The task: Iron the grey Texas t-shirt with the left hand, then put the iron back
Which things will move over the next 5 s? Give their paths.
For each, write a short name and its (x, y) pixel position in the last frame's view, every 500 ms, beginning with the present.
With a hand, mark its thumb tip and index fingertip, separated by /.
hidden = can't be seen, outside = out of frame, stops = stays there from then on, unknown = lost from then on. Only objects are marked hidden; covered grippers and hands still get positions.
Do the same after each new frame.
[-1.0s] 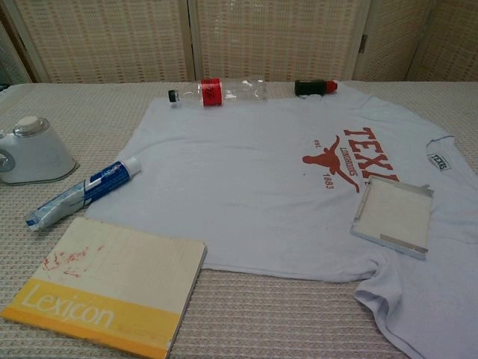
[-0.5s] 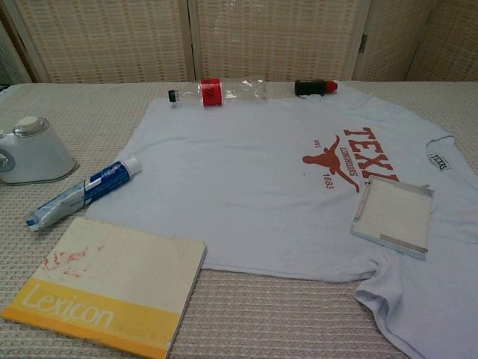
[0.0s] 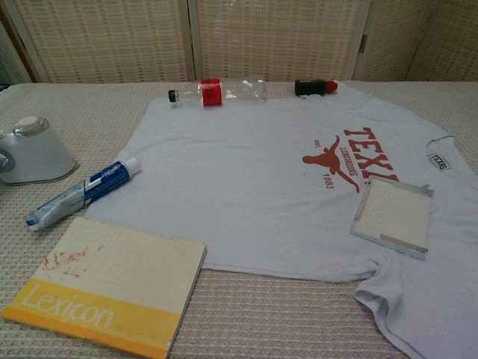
white handheld iron: (30, 153) (30, 153) (30, 153) (30, 152) (46, 135) (81, 97) (177, 105) (225, 134) (210, 139) (164, 120) (191, 102)
left robot hand: outside outside outside outside (21, 144)/(17, 110) (61, 108)/(57, 72) (155, 110)/(158, 71) (208, 133)/(212, 99) (194, 140)/(195, 114) (146, 124)/(144, 101) (173, 109)/(170, 82)
right robot hand: outside outside outside outside outside outside (447, 167)/(384, 155) (377, 182)/(325, 175) (361, 193)/(311, 188) (358, 193)/(308, 188) (357, 196)/(306, 191)

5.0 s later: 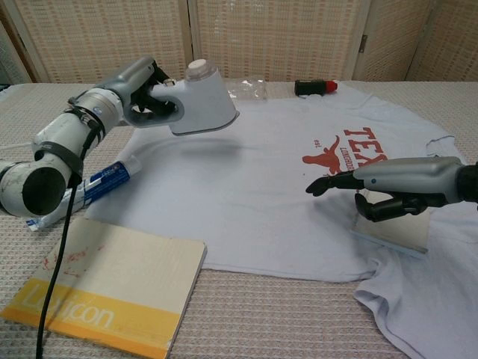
white handheld iron: (191, 102) (220, 154) (199, 165) (202, 185) (217, 150) (221, 172) (205, 173) (117, 108) (58, 126) (47, 139) (40, 143)
blue toothpaste tube: (84, 194) (84, 194) (79, 197) (76, 200) (75, 200) (73, 202) stops
left robot hand: (173, 109)/(170, 82) (202, 153)/(208, 124) (179, 165)/(187, 136) (178, 185)/(190, 153) (197, 150)/(205, 121) (200, 173)/(208, 144) (179, 171)/(191, 139) (98, 115)/(99, 87) (39, 133)/(35, 108) (25, 148)/(19, 121) (1, 152)/(0, 126)
right robot hand: (357, 196)/(306, 191) (361, 196)/(311, 190) (367, 196)/(315, 191) (358, 186)/(308, 181) (356, 179)/(308, 174) (358, 178)/(310, 173) (373, 164)/(320, 157) (424, 120)/(370, 102) (442, 127)/(399, 87) (459, 132)/(413, 81) outside

